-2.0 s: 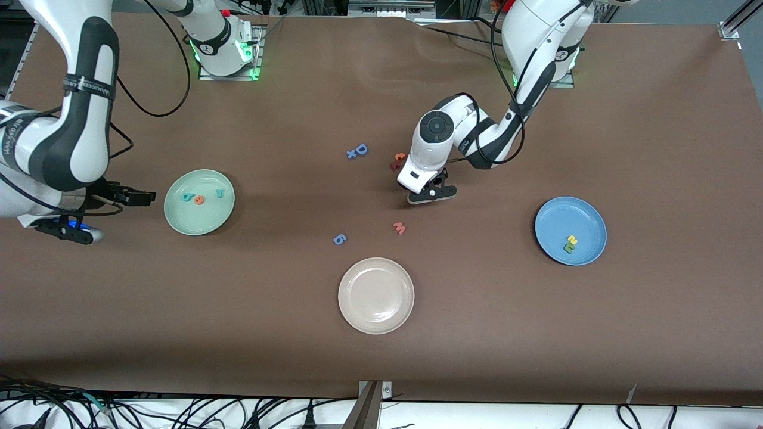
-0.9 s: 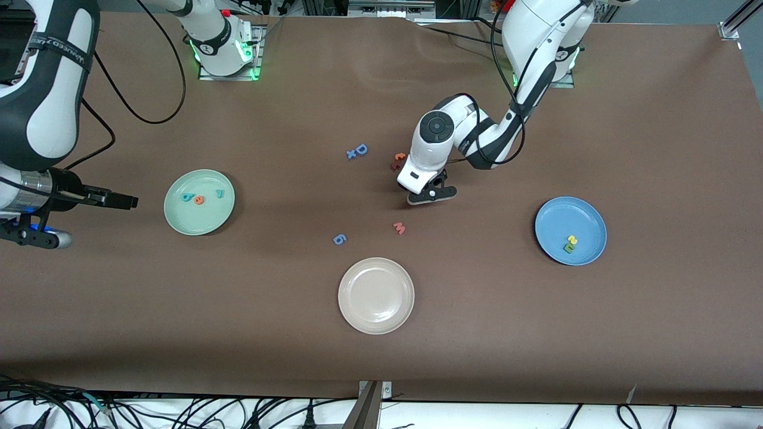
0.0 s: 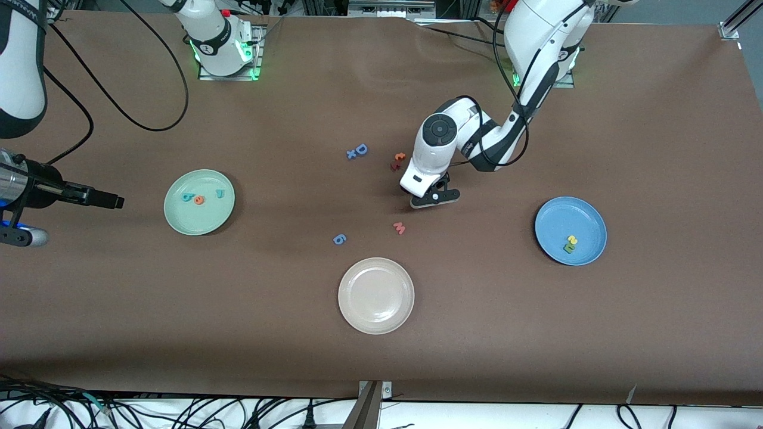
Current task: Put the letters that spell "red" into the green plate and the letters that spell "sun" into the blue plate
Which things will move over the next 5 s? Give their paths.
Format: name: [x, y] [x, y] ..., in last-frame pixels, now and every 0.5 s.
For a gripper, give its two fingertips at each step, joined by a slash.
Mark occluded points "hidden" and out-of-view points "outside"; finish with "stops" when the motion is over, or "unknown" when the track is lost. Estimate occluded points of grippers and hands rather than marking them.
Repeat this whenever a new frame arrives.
robot's left gripper: [414, 193]/[424, 191] [422, 198]/[432, 197] [443, 208]/[454, 208] [477, 217]/[487, 218] [529, 223]/[540, 226] [567, 224]/[578, 228] [566, 226]/[576, 230] [561, 226]/[583, 234] [568, 234]/[601, 245] [601, 239]/[639, 250] [623, 241]/[666, 254]

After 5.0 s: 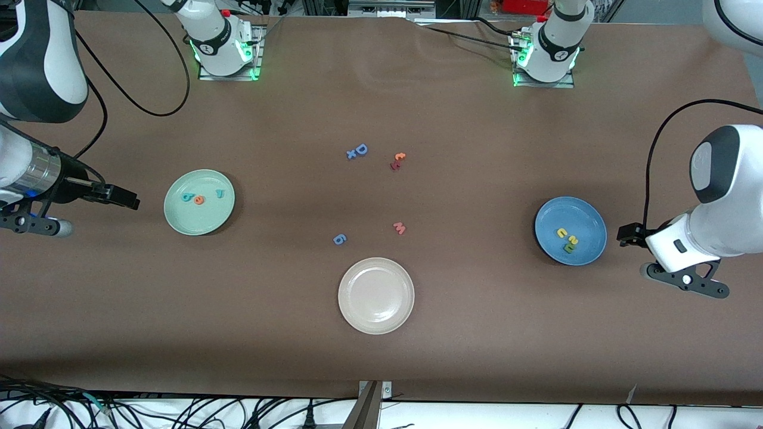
robot's left gripper: [623, 241]/[666, 254] [633, 227]/[683, 238] [645, 202]/[694, 212] [653, 183]/[703, 193] [654, 179]/[703, 187] [647, 168]/[696, 176] [643, 154]/[691, 162] [635, 144]/[682, 153] stops

